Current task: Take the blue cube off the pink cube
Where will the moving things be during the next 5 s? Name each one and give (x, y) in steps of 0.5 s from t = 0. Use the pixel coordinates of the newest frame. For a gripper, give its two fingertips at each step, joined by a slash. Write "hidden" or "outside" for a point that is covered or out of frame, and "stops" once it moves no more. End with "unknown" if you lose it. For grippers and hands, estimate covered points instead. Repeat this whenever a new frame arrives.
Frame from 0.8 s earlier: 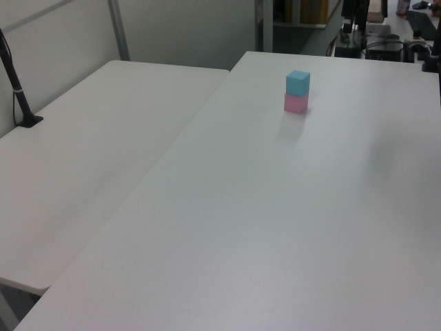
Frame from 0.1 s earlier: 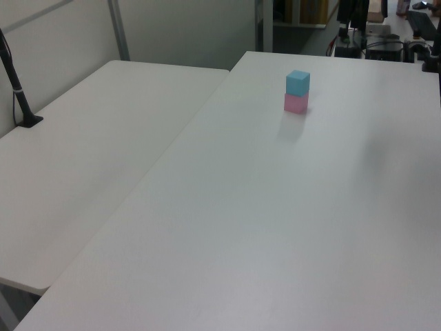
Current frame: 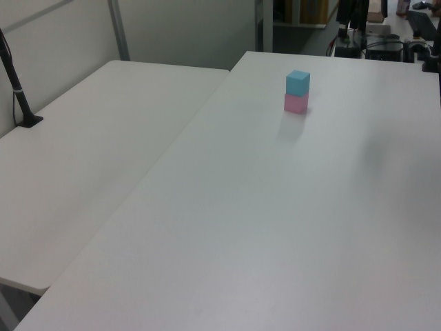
blue cube: (298, 83) (298, 83) (298, 83) (299, 83) (298, 83) (297, 83) (297, 83) (296, 83) (289, 82) (275, 111) (266, 130)
gripper: (354, 29)/(343, 37) (337, 36)/(325, 45) (321, 47)/(308, 57) (312, 68)/(298, 79) (307, 74)/(293, 86) (303, 77)/(291, 88) (301, 74)/(288, 85) (298, 79)/(290, 86) (290, 75)/(283, 82) (269, 117)/(262, 124) (267, 124)/(260, 132)

